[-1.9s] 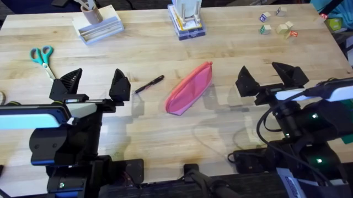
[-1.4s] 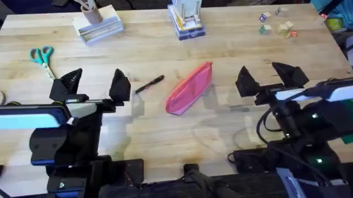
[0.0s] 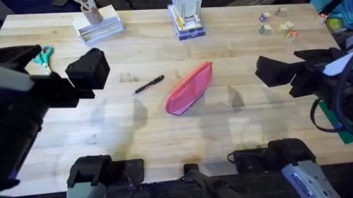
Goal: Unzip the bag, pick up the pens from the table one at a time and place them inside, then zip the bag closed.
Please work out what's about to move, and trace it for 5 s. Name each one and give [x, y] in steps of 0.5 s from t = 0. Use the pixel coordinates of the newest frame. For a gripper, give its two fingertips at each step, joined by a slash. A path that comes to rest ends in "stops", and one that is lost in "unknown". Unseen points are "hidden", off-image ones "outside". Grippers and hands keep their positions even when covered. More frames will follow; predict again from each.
robot's left gripper: [38, 43]/[90, 44] [82, 42]/[123, 52] [124, 58]/[151, 75] [162, 82]/[180, 101] [167, 85]/[185, 99] [165, 88]/[184, 99] [175, 91]/[175, 91] stops
robot's right gripper: [262, 55]/[296, 50] [262, 55]/[296, 51] [262, 55]/[296, 51] [262, 55]/[296, 51] [262, 55]/[296, 51] [262, 55]/[296, 51] [262, 55]/[296, 51] [253, 58]/[284, 53] [226, 58]/[248, 51] [222, 54]/[239, 32] [223, 62]/[231, 35]

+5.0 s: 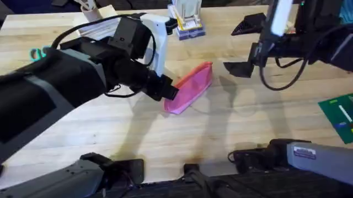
robot's right gripper: [223, 62]/[231, 35] [217, 68]/[221, 42] [212, 68]/[215, 42] [212, 69]/[216, 43] [209, 68]/[210, 52] [209, 60]/[209, 60] [211, 53]/[211, 52] [213, 69]/[216, 43] [212, 68]/[215, 42] [210, 62]/[212, 37] [207, 70]/[207, 48]

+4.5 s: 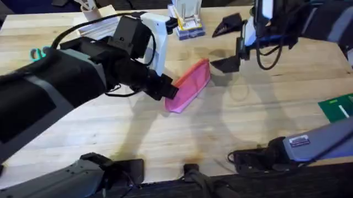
robot's right gripper: [210, 62]/[212, 37] [207, 70]/[207, 48] [207, 70]/[207, 48] [206, 60]/[206, 60] [207, 61]/[207, 61] [208, 65]/[211, 44] [205, 55]/[212, 51] [203, 51]/[211, 56] [198, 57]/[207, 62] [194, 57]/[201, 62] [200, 48]/[203, 58]

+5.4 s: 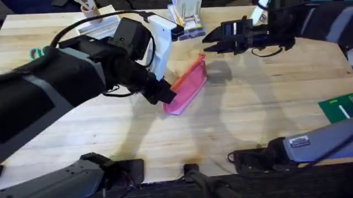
robot's right gripper: [203, 38]/[204, 47] [200, 36]/[202, 44] [208, 34]/[222, 44] [210, 32]/[223, 50] [200, 43]/[222, 53] [201, 39]/[220, 56] [195, 44]/[214, 60] [195, 51]/[208, 62] [201, 57]/[201, 57] [204, 51]/[204, 51] [196, 53]/[197, 53]

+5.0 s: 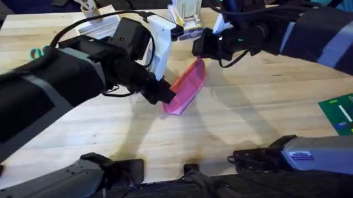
robot's left gripper: [173, 94]/[173, 94] [172, 95]/[172, 95] [171, 95]/[171, 95] [172, 94]/[172, 94] [167, 91]/[170, 94] [154, 69]/[174, 87] [120, 46]/[151, 68] [116, 45]/[148, 67] stops
robot's right gripper: [196, 53]/[197, 53] [172, 71]/[172, 71] [165, 80]/[172, 81] [170, 62]/[194, 65] [185, 57]/[209, 51] [194, 56]/[214, 35] [203, 59]/[203, 23] [202, 62]/[197, 40] [189, 64]/[189, 64] [186, 70]/[186, 70] [184, 70]/[184, 70]

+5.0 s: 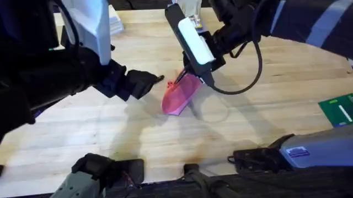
black pen: [149, 85] [149, 85] [149, 85] [149, 85] [149, 85] [149, 85] [149, 84] [148, 84] [146, 74] [142, 51] [161, 52]
robot's left gripper: [116, 45]/[148, 67] [116, 46]/[148, 68] [116, 46]/[148, 68] [116, 53]/[147, 74] [123, 49]/[152, 69] [138, 58]/[160, 73] [142, 72]/[161, 84] [150, 78]/[155, 81] [152, 79]/[152, 79] [147, 46]/[147, 46] [154, 28]/[155, 28]
robot's right gripper: [184, 70]/[184, 70] [185, 80]/[185, 80] [189, 89]/[179, 74] [191, 91]/[177, 70] [200, 90]/[187, 64] [212, 86]/[208, 48] [223, 85]/[224, 38] [223, 85]/[224, 38] [223, 85]/[224, 38] [223, 85]/[224, 38] [224, 88]/[224, 42]

